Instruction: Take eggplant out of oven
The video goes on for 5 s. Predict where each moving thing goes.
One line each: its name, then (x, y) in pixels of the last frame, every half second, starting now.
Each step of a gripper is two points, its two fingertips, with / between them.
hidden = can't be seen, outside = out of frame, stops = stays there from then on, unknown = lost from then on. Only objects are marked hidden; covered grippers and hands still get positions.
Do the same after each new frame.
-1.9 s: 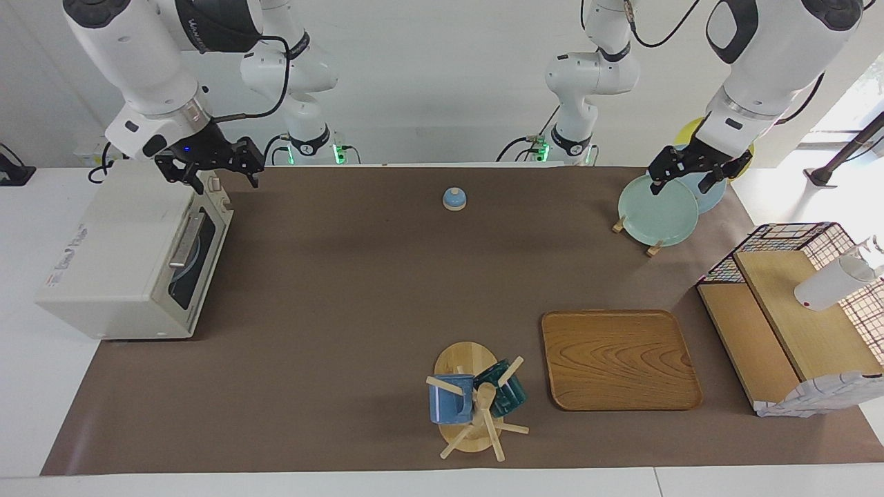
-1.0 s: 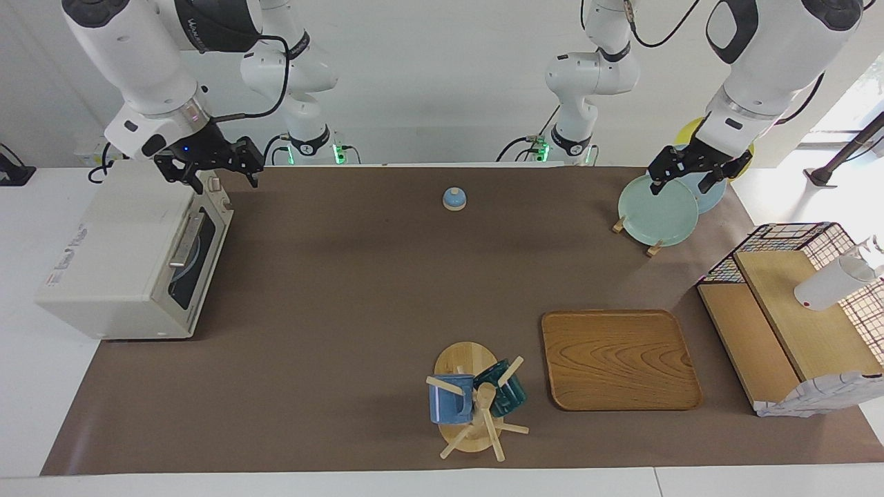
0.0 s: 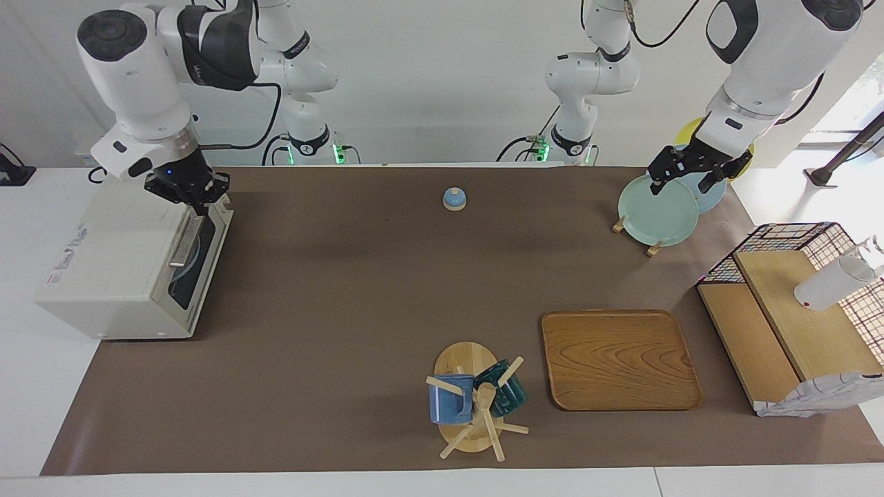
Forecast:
oven door: (197, 268) (197, 268) (197, 268) (199, 268) (206, 270) (221, 273) (240, 278) stops
light blue plate: hidden hidden hidden hidden hidden (193, 255) (193, 255) (194, 255) (196, 255) (196, 255) (220, 264)
dark purple eggplant: hidden hidden hidden hidden hidden hidden (179, 262) (181, 261) (181, 261) (181, 261) (209, 268)
robot's right gripper: (200, 212)/(204, 212) (185, 228)/(185, 228) (188, 236)/(189, 236) (187, 241)/(188, 241) (223, 250)/(223, 250) (269, 276)/(269, 276) (280, 287)/(280, 287) (274, 276)/(283, 276) (227, 262)/(246, 264) (230, 263)/(245, 264) (247, 259)/(248, 259)

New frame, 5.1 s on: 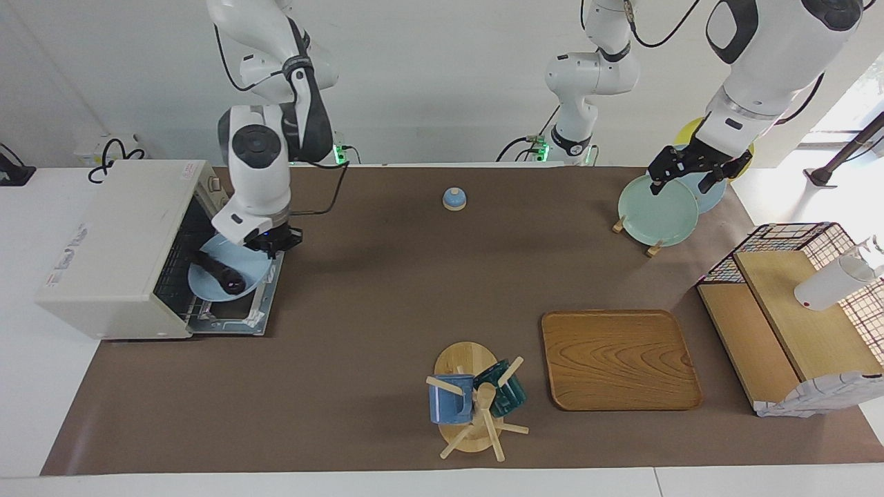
oven door: (240, 279) (240, 279) (240, 279) (240, 279) (240, 279) (240, 279) (240, 279) (240, 279) (240, 279) (231, 276) (202, 269)
light blue plate: (228, 266) (366, 240) (447, 253) (463, 271) stops
dark purple eggplant: (218, 271) (355, 245) (435, 255) (450, 272) (468, 269) (467, 271) (467, 271) (467, 271) (467, 271) (469, 272) (504, 273)
robot's left gripper: (657, 191)/(703, 189) (658, 191)/(703, 189) (659, 191)/(704, 189) (659, 191)/(704, 189) (659, 193)/(704, 190) (592, 211)/(634, 206) (481, 243)/(520, 241) (443, 269)/(479, 270) (446, 271)/(480, 273) (457, 274)/(468, 274) (492, 272)/(504, 272)
robot's right gripper: (270, 256)/(271, 256) (410, 237)/(411, 237) (485, 250)/(486, 250) (496, 264)/(503, 264) (441, 246)/(448, 247) (323, 261)/(324, 261) (299, 273)/(299, 273) (287, 280)/(287, 280) (283, 283)/(283, 283) (262, 270)/(262, 270) (207, 243)/(207, 243)

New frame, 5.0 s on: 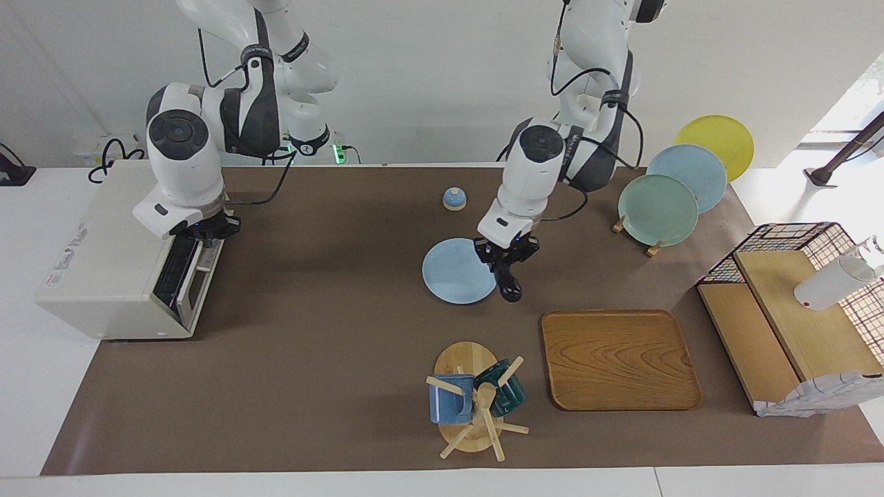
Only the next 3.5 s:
dark purple eggplant: (504, 273) (609, 311) (631, 358) stops
robot's left gripper: (492, 272)/(504, 272) (599, 305)/(612, 304) (619, 352)/(631, 352) (614, 354)/(629, 354) (615, 340)/(655, 338) (661, 243)/(705, 240) (654, 186)/(697, 183) (640, 184)/(682, 181)
robot's right gripper: (207, 243)/(207, 243) (192, 232)/(192, 232) (207, 198)/(217, 198) (196, 192)/(242, 188) (208, 187)/(258, 184) (197, 187)/(248, 185) stops

